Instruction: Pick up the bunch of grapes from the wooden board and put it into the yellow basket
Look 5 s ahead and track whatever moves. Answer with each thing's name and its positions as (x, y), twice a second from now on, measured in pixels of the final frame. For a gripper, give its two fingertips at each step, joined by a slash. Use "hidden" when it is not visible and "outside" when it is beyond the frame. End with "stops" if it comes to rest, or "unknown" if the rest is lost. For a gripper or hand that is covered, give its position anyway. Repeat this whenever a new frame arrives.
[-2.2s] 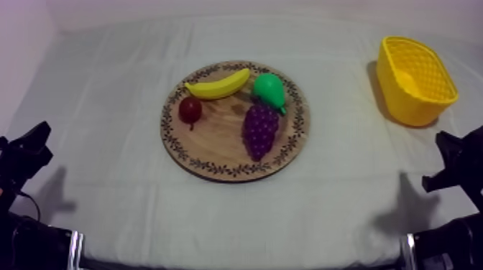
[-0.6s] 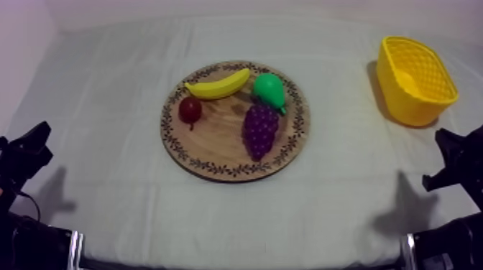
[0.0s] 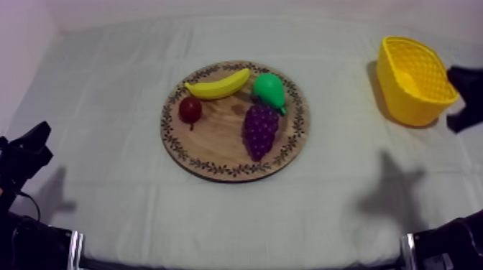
purple bunch of grapes: (260, 131) (260, 131) (260, 131) (260, 131) (260, 131) (260, 131) (260, 131) (260, 131) (260, 131) (261, 128) (279, 102)
robot's right gripper: (455, 79)/(456, 78) outside outside outside (268, 49)/(268, 49) (247, 76)/(298, 60) (245, 92)/(305, 77) (242, 122)/(295, 107) (238, 130)/(286, 116) (242, 129)/(275, 118) (254, 103)/(289, 94)

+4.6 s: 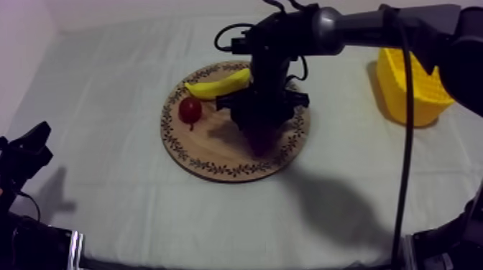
purple bunch of grapes: (261, 127) (283, 95) (354, 45) (414, 35) (432, 57) (423, 74) (413, 83) (410, 87) stops
robot's right gripper: (242, 127)/(275, 117) (263, 92)/(298, 83) (331, 38)/(366, 34) (398, 25)/(428, 25) (416, 45)/(444, 47) (412, 60)/(438, 62) (397, 70)/(433, 71) (411, 52)/(449, 53) (433, 52)/(466, 55) (442, 92)/(470, 92) (445, 133)/(458, 133)

